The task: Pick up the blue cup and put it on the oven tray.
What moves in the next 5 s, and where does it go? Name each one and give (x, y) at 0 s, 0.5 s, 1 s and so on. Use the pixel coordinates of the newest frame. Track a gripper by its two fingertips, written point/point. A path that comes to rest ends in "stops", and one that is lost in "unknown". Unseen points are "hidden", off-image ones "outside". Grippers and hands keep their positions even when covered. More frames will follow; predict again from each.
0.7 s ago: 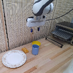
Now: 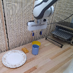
blue cup: (35, 50) (35, 50) (35, 50) (35, 50) (35, 50) (35, 50) (34, 50) (34, 50) (34, 49) (34, 41) (33, 35)
gripper: (41, 34)/(34, 35) (42, 39)/(35, 40) (42, 44)/(36, 45) (44, 46)/(38, 47) (43, 49)/(36, 50) (42, 49)/(35, 51) (42, 49)/(35, 51) (40, 49)/(36, 50) (38, 49)/(38, 49) (38, 40)/(38, 40) (37, 35)/(36, 35)

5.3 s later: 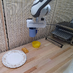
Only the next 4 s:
blue cup: (33, 32) (39, 27) (45, 26) (50, 27) (53, 27) (57, 28) (60, 30) (61, 31) (62, 32)
gripper: (36, 32)/(36, 32) (43, 27)/(42, 27) (49, 27)/(49, 27) (54, 28)/(54, 28) (58, 26)/(57, 26) (61, 28)/(60, 28) (64, 32)/(64, 32) (65, 31)/(64, 31) (68, 26)/(64, 26)

